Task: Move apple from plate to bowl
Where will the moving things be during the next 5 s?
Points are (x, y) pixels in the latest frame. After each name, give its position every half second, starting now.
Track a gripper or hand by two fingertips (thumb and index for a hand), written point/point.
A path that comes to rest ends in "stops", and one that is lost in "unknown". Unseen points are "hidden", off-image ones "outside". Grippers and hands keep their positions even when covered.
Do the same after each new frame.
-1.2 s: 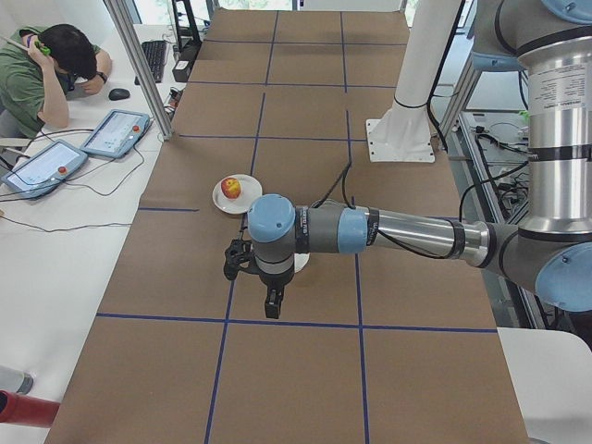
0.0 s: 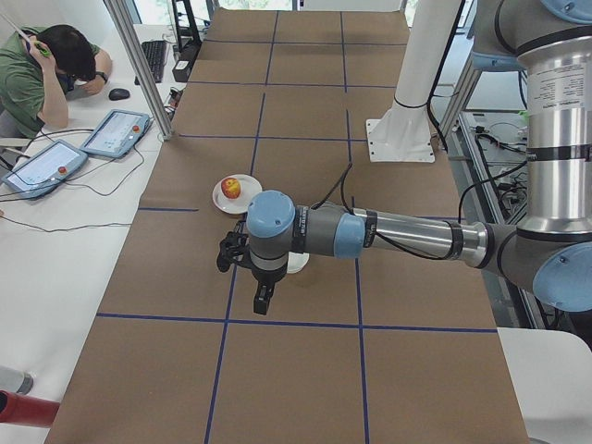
red and yellow apple: (231, 188) (231, 188) (231, 188) (231, 188) (231, 188) (231, 188) (231, 189) (226, 187) (228, 184) (248, 211) (269, 238)
stick with green handle: (26, 37) (36, 42) (46, 47) (46, 48) (43, 48) (39, 48) (29, 45) (23, 40) stops
robot gripper: (260, 314)/(265, 307) (243, 259)/(246, 252) (226, 205)/(228, 197) (226, 195)/(227, 187) (230, 196)/(230, 186) (233, 197)/(233, 186) (233, 199)/(233, 188) (229, 197)/(230, 186) (230, 196)/(231, 185) (252, 224)/(254, 212) (275, 252)/(276, 239)

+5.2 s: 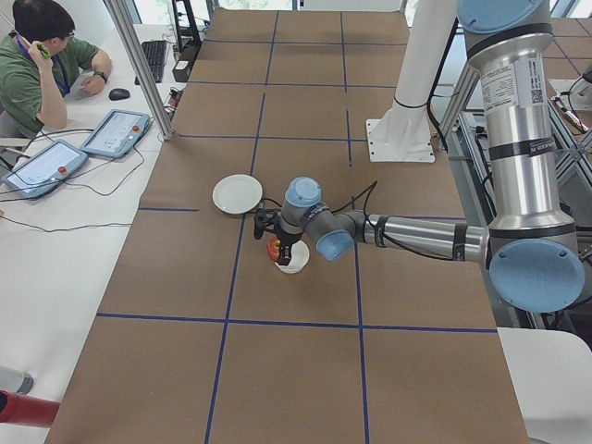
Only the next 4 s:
red and yellow apple: (278, 249) (282, 250) (286, 252) (290, 253) (290, 253) hidden hidden hidden hidden
stick with green handle: (26, 39) (28, 41) (29, 43) (31, 45) (34, 45) (37, 46) (39, 47) stops
robot gripper: (284, 264)/(286, 251) (287, 263)/(289, 250) (291, 262)/(293, 249) (288, 263)/(290, 251) (270, 277)/(276, 266) (272, 311)/(276, 301) (273, 336)/(276, 328) stops
human hand on the left: (42, 45)/(35, 43) (45, 46)/(39, 44) (48, 47)/(42, 45) (51, 48)/(45, 45) (53, 48)/(47, 46) (58, 49)/(51, 47) (62, 50)/(55, 48) stops

